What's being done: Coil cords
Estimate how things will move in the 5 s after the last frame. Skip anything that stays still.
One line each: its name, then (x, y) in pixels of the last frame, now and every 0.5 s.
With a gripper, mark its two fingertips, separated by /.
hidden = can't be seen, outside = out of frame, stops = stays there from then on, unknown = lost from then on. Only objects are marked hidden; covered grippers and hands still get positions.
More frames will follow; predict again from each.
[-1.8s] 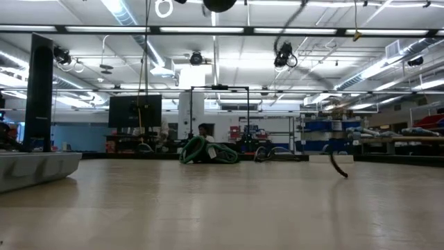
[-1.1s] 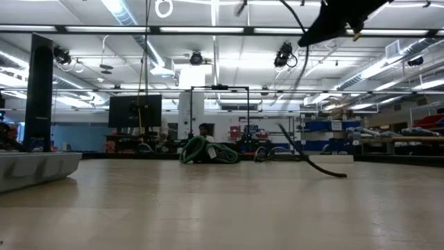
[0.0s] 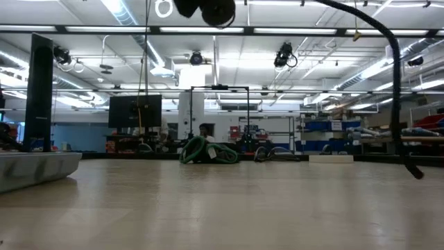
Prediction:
black cord: (385, 38) (284, 80) (309, 71) (255, 20) (275, 44) (290, 72) (297, 75) (307, 65) (306, 110) (301, 127) (300, 134)
round black spool: (218, 10) hidden (216, 2) (208, 22) hidden (231, 0) (223, 6) (210, 17) (211, 7) hidden hidden
robot's left gripper: outside outside outside (206, 14)/(206, 14) outside outside (203, 5)/(203, 5) (207, 8)/(207, 8) outside outside outside
robot's right gripper: outside (287, 30)/(287, 30) (326, 4)/(326, 4) outside outside (294, 7)/(294, 7) outside outside (394, 18)/(385, 33) outside (373, 20)/(371, 32)

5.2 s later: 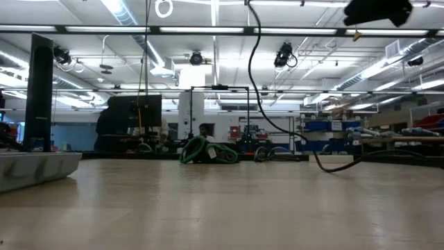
black cord: (302, 135) (316, 127) (319, 127) stops
robot's right gripper: (344, 14)/(343, 23) (295, 9)/(296, 14) (293, 60)/(292, 65) (295, 83)/(294, 87) (287, 103)/(287, 107) (288, 89)/(287, 92) (286, 90)/(286, 93) (281, 80)/(281, 83) (274, 88)/(274, 91) (277, 87)/(277, 90) (278, 86)/(278, 89)

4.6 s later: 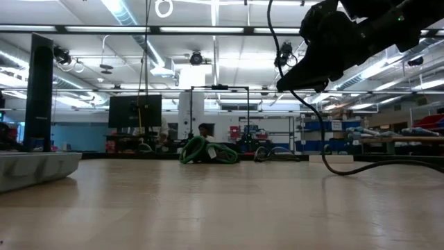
black cord: (323, 130) (320, 126) (317, 123) (317, 123) (317, 126) (314, 126) (302, 131) (308, 124) (342, 98) (352, 94) (353, 94)
robot's right gripper: (277, 86)/(277, 88) (278, 86)/(278, 89) (273, 73)/(273, 73) (272, 48)/(272, 49) (263, 44)/(262, 45) (258, 90)/(258, 90) (245, 112)/(245, 112) (261, 106)/(261, 106) (308, 64)/(308, 64) (326, 41)/(326, 41) (316, 46)/(316, 46)

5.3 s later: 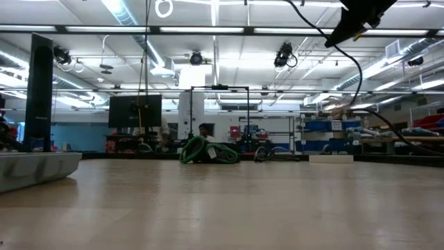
black cord: (357, 92) (366, 75) (362, 66) (345, 65) (332, 77) (331, 87) (329, 92) (321, 105) (318, 111) (311, 130) (312, 124)
round black spool: hidden (232, 2) (220, 30) (219, 44) (230, 36) (248, 17) hidden hidden hidden (246, 13) (233, 22)
robot's left gripper: outside outside (217, 21)/(217, 21) (213, 41)/(213, 41) (227, 28)/(227, 28) outside outside outside outside outside (225, 23)/(225, 23)
robot's right gripper: (327, 46)/(327, 46) (335, 38)/(335, 38) (331, 17)/(331, 17) outside outside outside outside (276, 22)/(276, 22) (262, 4)/(262, 4) (251, 21)/(251, 21) (269, 24)/(269, 24)

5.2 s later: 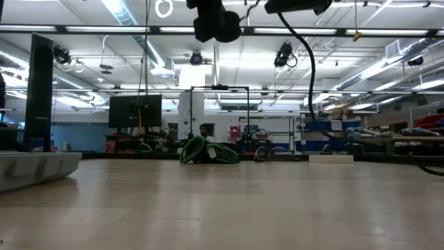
black cord: (314, 119) (321, 110) (304, 132) (296, 149) (313, 136) (335, 115) (346, 101) (338, 95) (335, 98) (333, 103) (333, 116)
round black spool: (227, 27) (242, 10) hidden hidden hidden hidden (262, 9) (248, 32) (249, 38) (252, 39) (260, 25)
robot's left gripper: (226, 16)/(226, 16) outside outside outside outside outside outside (237, 30)/(237, 30) (243, 46)/(243, 46) (242, 53)/(242, 53) (250, 19)/(250, 19)
robot's right gripper: (268, 7)/(268, 7) outside outside (222, 13)/(222, 13) (273, 83)/(273, 83) (320, 69)/(320, 69) (333, 49)/(333, 49) (330, 33)/(330, 33) outside outside outside

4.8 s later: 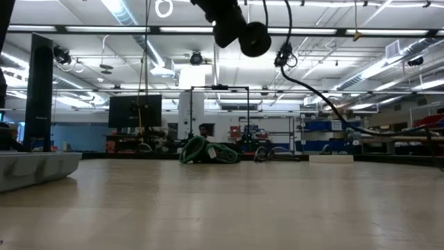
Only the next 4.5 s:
black cord: (332, 106) (336, 121) (345, 116) (345, 112) (334, 116) (340, 115) (345, 118) (369, 111) (365, 112) (350, 115)
round black spool: (255, 40) (268, 11) (277, 1) hidden hidden hidden hidden hidden hidden (256, 1)
robot's left gripper: (246, 34)/(246, 34) (259, 0)/(259, 0) outside outside outside outside outside outside outside outside

